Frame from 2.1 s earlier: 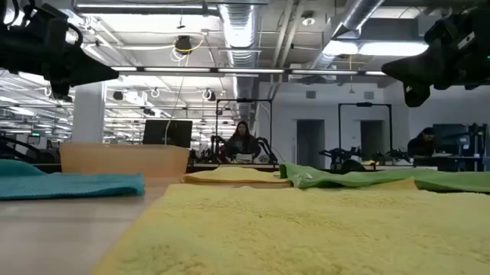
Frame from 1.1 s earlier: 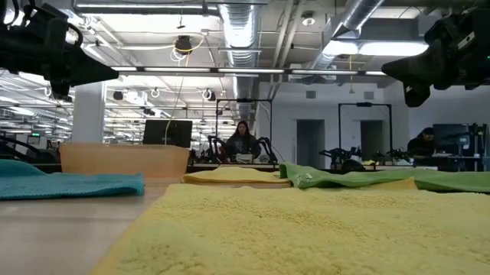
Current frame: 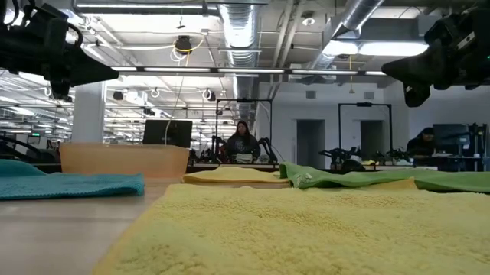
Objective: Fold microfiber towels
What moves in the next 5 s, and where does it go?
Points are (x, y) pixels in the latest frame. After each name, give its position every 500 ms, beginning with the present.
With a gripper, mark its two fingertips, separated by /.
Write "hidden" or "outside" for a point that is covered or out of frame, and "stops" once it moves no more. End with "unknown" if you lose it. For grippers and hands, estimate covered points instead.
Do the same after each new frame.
robot's left gripper: (119, 76)/(119, 76) (119, 76)/(119, 76) (121, 53)/(121, 53) (121, 19)/(121, 19) (153, 13)/(153, 13) (217, 61)/(217, 61) (255, 84)/(255, 84) (260, 76)/(260, 76) stops
robot's right gripper: (384, 69)/(382, 71) (383, 69)/(382, 71) (382, 60)/(381, 62) (379, 45)/(379, 46) (394, 52)/(394, 53) (468, 47)/(467, 48) outside outside outside outside outside

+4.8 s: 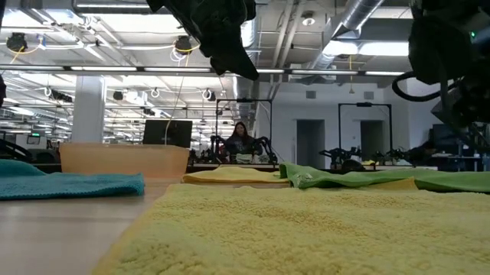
green microfiber towel: (390, 179) (390, 179) (390, 179) (391, 178) (390, 174) (378, 164) (372, 157) stops
robot's left gripper: (257, 78)/(257, 78) (257, 78)/(257, 78) (257, 78)/(257, 78) (255, 80)/(255, 80) (253, 82)/(253, 82) (259, 80)/(260, 79) (281, 124)/(281, 121) (302, 164)/(297, 166) (306, 174)/(308, 178) (307, 175)/(310, 177) (306, 188)/(309, 191)
robot's right gripper: outside outside outside outside (447, 150)/(447, 150) (394, 119)/(394, 119) (374, 107)/(374, 107) stops

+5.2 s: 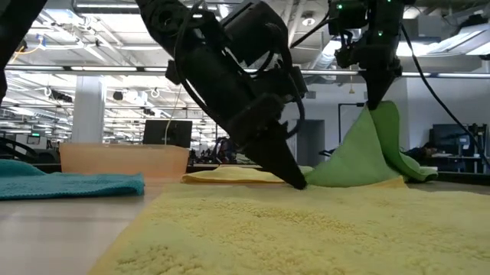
green microfiber towel: (372, 155) (364, 154) (373, 146) (367, 136) (360, 130) (362, 139) (363, 148) (364, 157) (364, 163) (358, 175) (356, 177)
thin yellow towel: (256, 176) (256, 176) (256, 176) (252, 176) (247, 176) (245, 176) stops
robot's left gripper: (300, 183)/(302, 185) (285, 146)/(285, 146) (259, 103)/(259, 103) (239, 90)/(239, 90) (204, 81)/(204, 81) (215, 92)/(215, 92) (233, 107)/(233, 107) (243, 133)/(244, 133) (247, 136)/(247, 136) (244, 136)/(253, 134) (259, 120)/(258, 117)
robot's right gripper: (372, 109)/(372, 109) (382, 109)/(382, 109) (415, 100)/(415, 100) (468, 81)/(467, 81) outside (481, 78)/(480, 78) (460, 124)/(459, 123) (451, 141)/(451, 141) (440, 143)/(439, 142) (442, 145)/(436, 141) (415, 115)/(411, 114)

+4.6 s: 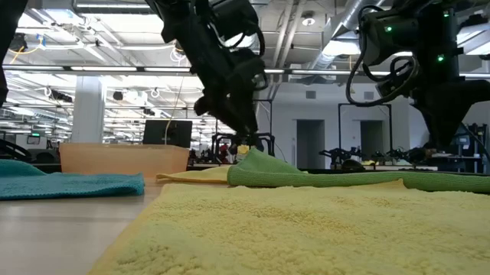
green microfiber towel: (356, 177) (356, 177) (356, 177) (356, 177) (358, 176) (367, 174) (381, 173) (390, 166) (396, 157) (409, 153) (424, 152)
robot's left gripper: (248, 134)/(256, 130) (261, 126)/(259, 126) (257, 166)/(254, 171) (248, 186)/(246, 193) (252, 163)/(252, 163) (295, 133)/(295, 133) (346, 127)/(346, 127) (384, 113)/(384, 113) (404, 96)/(404, 96) (419, 76)/(419, 76) (434, 87)/(434, 87)
robot's right gripper: (444, 145)/(436, 140) (412, 109)/(408, 109) (407, 93)/(406, 96) (403, 85)/(402, 89) (404, 85)/(403, 89) (408, 75)/(407, 80) (412, 62)/(411, 70) (417, 61)/(416, 69) (432, 49)/(429, 60) stops

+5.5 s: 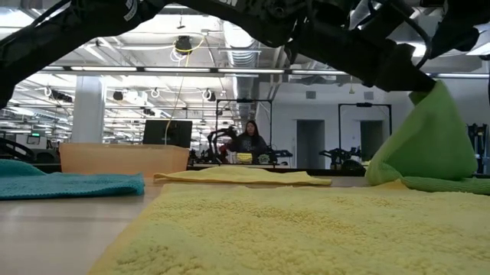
green microfiber towel: (429, 150) (436, 147) (435, 158) (439, 161) (439, 162) (439, 162) (439, 162) (439, 162) (439, 162) (438, 162) (429, 162)
robot's left gripper: (439, 82)/(442, 83) (441, 76)/(452, 76) (419, 115)/(427, 116) (425, 108)/(433, 106) (407, 76)/(414, 72) (342, 87)/(346, 83) (307, 74)/(311, 66) (338, 126)/(348, 113) (364, 179)/(377, 166) (365, 186)/(379, 176) (373, 184)/(374, 183)
robot's right gripper: (432, 48)/(429, 58) (432, 48)/(429, 58) (432, 48)/(429, 58) (456, 37)/(447, 53) (459, 40)/(449, 56) (436, 40)/(426, 56) (427, 78)/(424, 92) (427, 65)/(423, 80) (429, 53)/(425, 69) stops

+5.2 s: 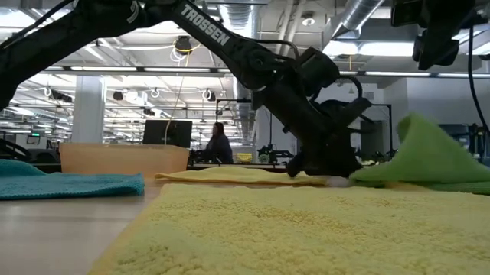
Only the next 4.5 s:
green microfiber towel: (425, 162) (395, 158) (366, 154) (354, 170) (346, 177) (343, 178) (343, 178) (343, 178) (345, 178) (351, 178)
robot's left gripper: (362, 178)/(363, 178) (332, 138)/(332, 138) (332, 107)/(332, 107) (300, 144)/(300, 144) (284, 164)/(285, 164) (279, 145)/(290, 140) (264, 88)/(274, 80) (263, 80)/(273, 72) stops
robot's right gripper: (426, 55)/(421, 70) (418, 64)/(413, 77) (414, 63)/(408, 75) (411, 61)/(405, 73) (410, 63)/(404, 74) (409, 61)/(406, 74) (405, 107)/(413, 117) (414, 154)/(420, 159) (411, 182)/(416, 185) (416, 191)/(419, 192)

